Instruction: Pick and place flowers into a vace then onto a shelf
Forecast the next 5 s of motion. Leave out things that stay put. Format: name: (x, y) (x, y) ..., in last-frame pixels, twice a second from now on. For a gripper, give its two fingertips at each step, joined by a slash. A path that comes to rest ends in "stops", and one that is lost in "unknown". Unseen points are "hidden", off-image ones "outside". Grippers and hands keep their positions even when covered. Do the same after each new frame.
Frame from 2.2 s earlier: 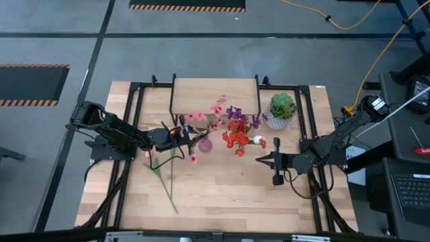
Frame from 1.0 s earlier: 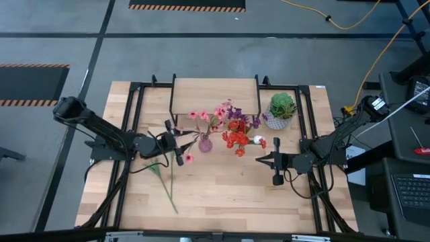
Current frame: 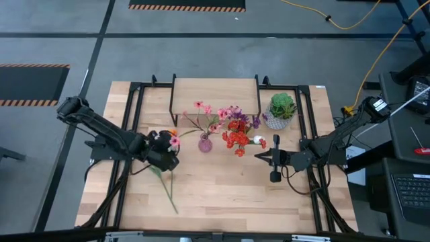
pink tulip: (160, 177) (160, 177) (160, 177) (160, 177) (160, 177) (160, 177) (160, 177) (146, 180) stops
robot's left gripper: (172, 145)/(177, 151) (166, 151)/(170, 154) (165, 149)/(172, 154) (168, 155)/(175, 158) (169, 154)/(175, 158) (169, 155)/(175, 158) (172, 156)/(175, 157) (174, 156)/(174, 156) (177, 152)/(177, 152) (176, 152)/(177, 152) (177, 160)/(177, 160)

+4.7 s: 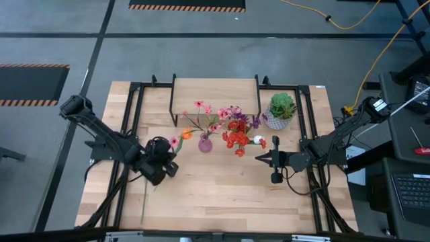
orange tulip: (173, 155) (178, 165) (184, 167) (193, 165) (201, 153) (205, 140) (207, 135) (208, 131) (209, 131) (209, 132) (212, 130)
robot's left gripper: (176, 154)/(176, 155) (179, 166)/(179, 166) (186, 162)/(186, 162) (194, 167)/(194, 167) (202, 151)/(202, 151) (208, 140)/(208, 140) (209, 134)/(209, 134) (210, 129)/(210, 129) (210, 129)/(210, 129) (211, 130)/(211, 130) (214, 130)/(214, 130)

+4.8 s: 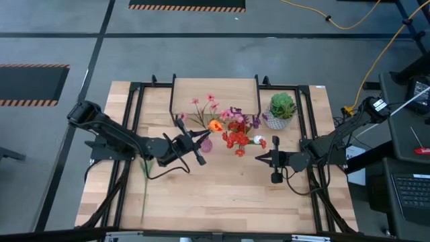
orange tulip: (211, 130) (214, 130) (208, 130) (203, 129) stops
robot's left gripper: (211, 130)/(211, 130) (214, 129)/(214, 129) (207, 132)/(207, 132) (203, 131)/(203, 132) (202, 132)/(202, 132) (201, 130)/(203, 134) (197, 131)/(202, 138) (190, 138)/(195, 145) (197, 156)/(200, 164) (198, 163)/(201, 169) (180, 170)/(183, 174)

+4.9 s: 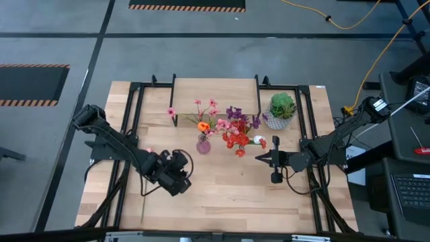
pink tulip: (146, 180) (146, 180) (146, 180) (146, 180) (146, 180) (146, 180) (147, 181) (147, 181) (152, 182) (160, 182) (173, 180)
robot's left gripper: (185, 167)/(188, 172) (163, 174)/(167, 176) (150, 182)/(155, 184) (141, 180)/(149, 182) (144, 179)/(152, 181) (144, 177)/(151, 179) (144, 176)/(150, 177) (147, 177)/(150, 178) (151, 178)/(151, 178) (162, 179)/(162, 179) (172, 179)/(172, 179)

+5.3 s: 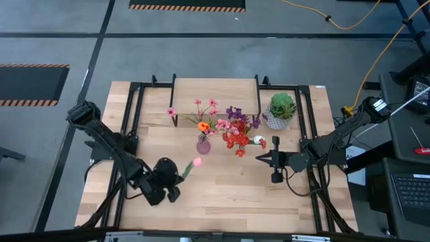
pink tulip: (181, 179) (184, 165) (188, 151) (188, 141) (179, 138) (167, 138) (167, 130) (172, 128) (177, 128) (183, 129) (188, 130)
robot's left gripper: (183, 179)/(183, 179) (199, 179)/(199, 180) (194, 159)/(194, 159) (189, 144)/(189, 144) (181, 140)/(181, 140) (175, 137)/(175, 138) (175, 129)/(175, 129) (178, 130)/(178, 130) (182, 127)/(182, 128) (190, 132)/(190, 133) (196, 136)/(196, 137)

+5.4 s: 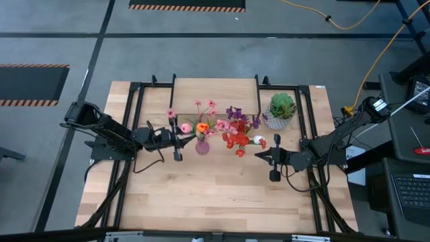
robot's left gripper: (196, 132)/(197, 136) (196, 130)/(198, 139) (195, 130)/(196, 139) (190, 136)/(191, 145) (182, 145)/(182, 150) (175, 143)/(175, 143) (174, 142)/(174, 142) (174, 140)/(174, 140) stops
robot's right gripper: (255, 155)/(255, 155) (255, 155)/(255, 155) (255, 155)/(255, 155) (255, 155)/(255, 155) (253, 158)/(253, 158) (254, 159)/(254, 158) (253, 163)/(254, 152) (253, 157)/(256, 144) (254, 150)/(257, 138) (248, 151)/(251, 139) (238, 149)/(242, 137)

